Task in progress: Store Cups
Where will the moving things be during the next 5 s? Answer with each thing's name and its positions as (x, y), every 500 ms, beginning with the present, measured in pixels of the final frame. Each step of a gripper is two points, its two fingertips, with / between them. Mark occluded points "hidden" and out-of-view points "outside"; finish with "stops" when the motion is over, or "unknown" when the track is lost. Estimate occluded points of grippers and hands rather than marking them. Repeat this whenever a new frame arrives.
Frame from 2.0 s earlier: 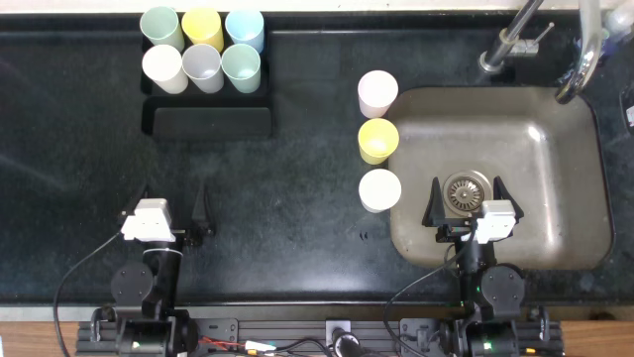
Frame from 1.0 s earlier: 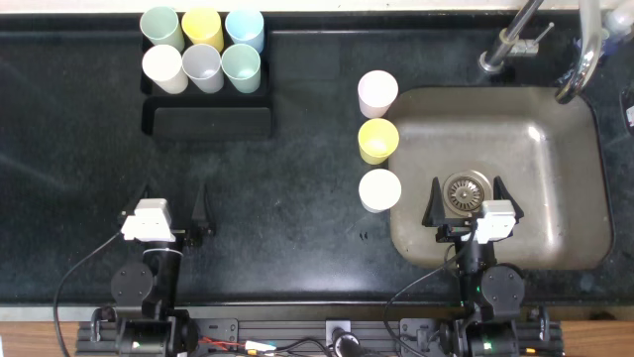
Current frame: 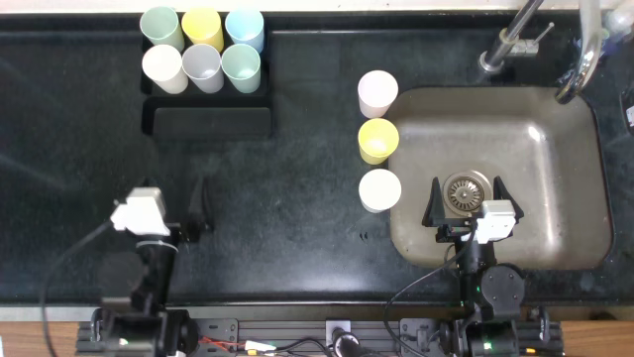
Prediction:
pink cup: (377, 94) (377, 94) (377, 94) (377, 94) (377, 94) (377, 94) (364, 85) (286, 57) (138, 71) (158, 114) (155, 104)
robot's left gripper: (148, 182)/(200, 181) (168, 56)/(220, 47) (334, 55)/(385, 52) (331, 73)/(378, 64) (326, 88)/(372, 79) (326, 97)/(371, 89) (351, 89)/(352, 89) (246, 57)/(247, 56) (115, 87)/(116, 86) (138, 127)/(138, 126) (137, 117)/(137, 116)

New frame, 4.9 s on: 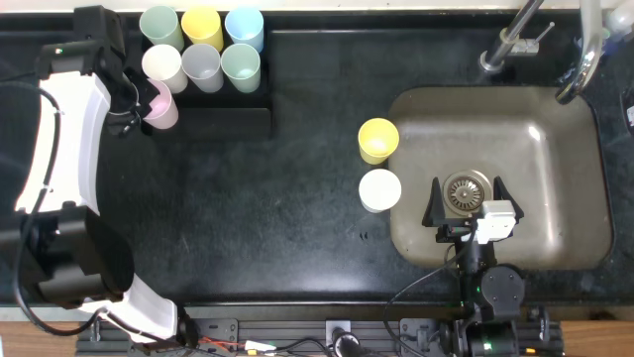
yellow cup: (377, 141) (377, 141) (377, 141) (377, 141) (377, 141) (377, 141) (377, 141) (377, 141) (377, 141) (359, 120) (282, 101)
robot's left gripper: (137, 117)/(137, 116) (133, 117)/(133, 117) (138, 117)/(139, 117) (144, 120)/(144, 120) (144, 124)/(149, 119) (126, 136)/(156, 98) (292, 108)/(342, 97) (334, 146)/(383, 143) (337, 148)/(383, 144) (358, 134)/(359, 133) (239, 91)/(240, 90)

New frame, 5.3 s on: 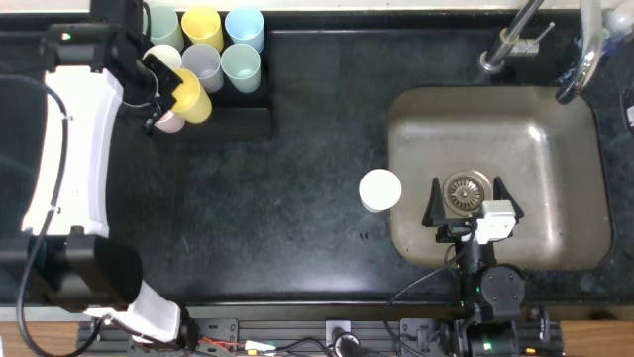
yellow cup: (187, 95) (199, 108) stops
robot's left gripper: (167, 108)/(167, 108) (180, 119)/(181, 119) (182, 118)/(183, 118) (184, 117)/(186, 115) (168, 133)/(200, 100) (88, 130)/(141, 91) (106, 150)/(172, 153) (151, 183)/(204, 186) stops

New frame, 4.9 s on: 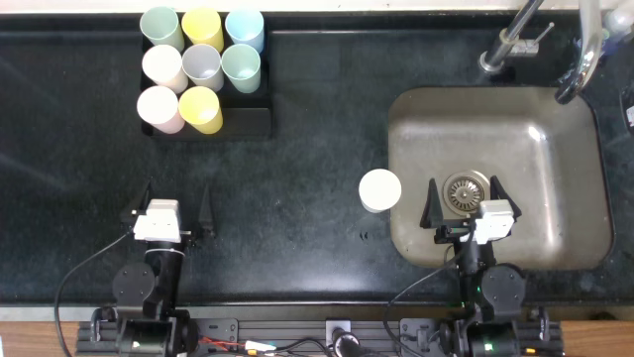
white cup: (379, 190) (379, 190) (379, 190) (379, 190) (362, 174) (310, 124) (258, 75) (253, 85) (252, 99) (250, 110) (251, 113)
robot's right gripper: (435, 180)/(491, 177) (454, 171)/(521, 164) (398, 186)/(446, 167) (388, 194)/(429, 169) (385, 192)/(423, 168) (394, 156)/(394, 156) (281, 60)/(281, 60) (262, 94)/(262, 94) (270, 93)/(270, 93) (268, 102)/(268, 102) (267, 105)/(267, 105)

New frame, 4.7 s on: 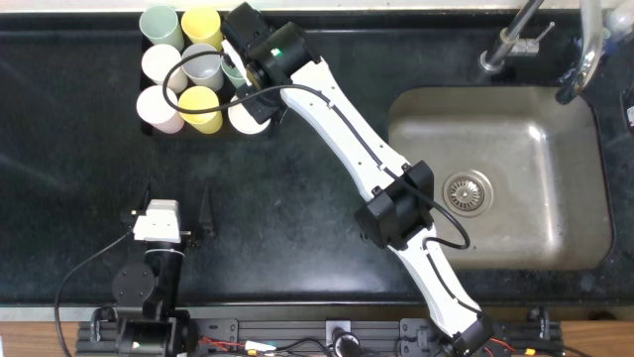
robot's right gripper: (268, 105)/(268, 105) (267, 104)/(268, 104) (270, 109)/(270, 109) (273, 111)/(274, 110) (255, 124)/(288, 93) (304, 52)/(353, 26) (419, 103)/(477, 106) (472, 134)/(531, 150) (481, 164)/(541, 182) (513, 209)/(571, 237) (503, 178)/(553, 205)

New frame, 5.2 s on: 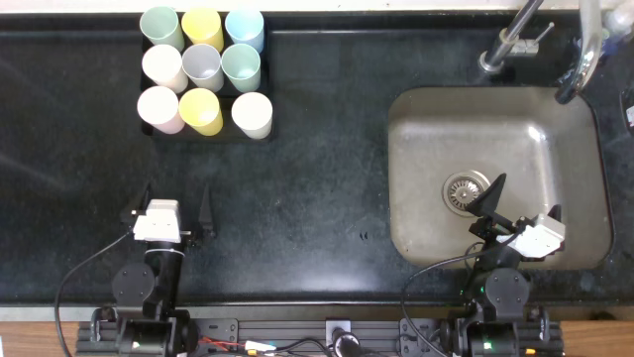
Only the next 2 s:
robot's right gripper: (504, 177)/(554, 204) (504, 177)/(554, 204) (452, 176)/(506, 181) (442, 178)/(495, 179) (442, 178)/(495, 179)

